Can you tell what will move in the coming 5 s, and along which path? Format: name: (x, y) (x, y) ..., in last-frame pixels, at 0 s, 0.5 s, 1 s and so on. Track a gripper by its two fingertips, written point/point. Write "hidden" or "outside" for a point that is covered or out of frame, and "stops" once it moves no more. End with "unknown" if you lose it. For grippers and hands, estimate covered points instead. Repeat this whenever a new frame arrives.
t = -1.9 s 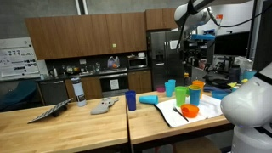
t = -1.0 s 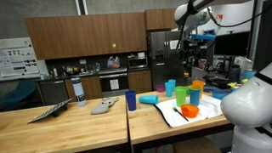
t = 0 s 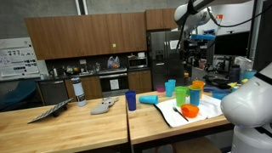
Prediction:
gripper: (197, 68)/(186, 69) (193, 68)/(182, 70) (192, 68)/(182, 70) (191, 67)/(182, 70) (192, 68)/(183, 71) (196, 70)/(186, 73) (187, 73)/(177, 76) (175, 78)/(165, 80) (172, 81)/(163, 82) (172, 84)/(162, 84) (168, 89)/(158, 87)

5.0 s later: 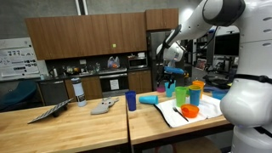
gripper: (168, 89)/(158, 87) (166, 91)/(156, 90) (165, 96)/(155, 95) (164, 96)/(154, 94) (162, 95)/(152, 93) (162, 97)/(152, 95) (160, 98)/(151, 96) (159, 98)/(150, 96) (155, 97)/(151, 96) stops

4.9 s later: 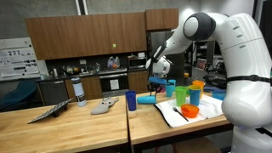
gripper: (155, 97)/(151, 96) (155, 92)/(151, 91) (156, 87)/(150, 86) (159, 88)/(150, 87) (161, 93)/(152, 89) (156, 96)/(149, 90) (156, 97)/(148, 92) (157, 98)/(149, 93) (157, 100)/(149, 95) (154, 101)/(148, 97) (152, 101)/(148, 98)

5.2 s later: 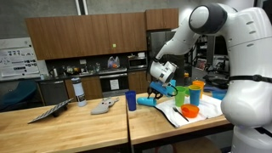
gripper: (152, 101)/(148, 99) (156, 99)/(152, 97) (157, 88)/(153, 86) (155, 84)/(151, 82) (157, 84)/(150, 82) (159, 88)/(149, 85) (162, 91)/(152, 88) (163, 94)/(152, 92) (164, 99)/(153, 97) (163, 93)/(153, 91) (165, 81)/(154, 79)

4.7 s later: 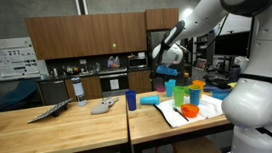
gripper: (162, 85)/(152, 84) (171, 80)/(160, 78) (183, 84)/(171, 82) (189, 89)/(177, 86) (193, 88)/(181, 83) (188, 90)/(177, 85) (183, 94)/(173, 88) (186, 94)/(175, 88) (186, 93)/(175, 87) stops

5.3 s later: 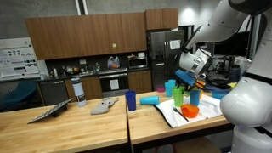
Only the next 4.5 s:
tall green plastic cup: (178, 96) (175, 93) (173, 90) (177, 86) (181, 82) (182, 82) (180, 89) (178, 95) (179, 94) (184, 83)
gripper: (183, 94)/(177, 89) (180, 92)/(180, 92) (179, 89)/(179, 89) (178, 80)/(178, 80) (186, 79)/(185, 79) (191, 79)/(191, 79) (185, 87)/(184, 87) (184, 97)/(183, 97) (188, 93)/(187, 92) (192, 81)/(191, 81)

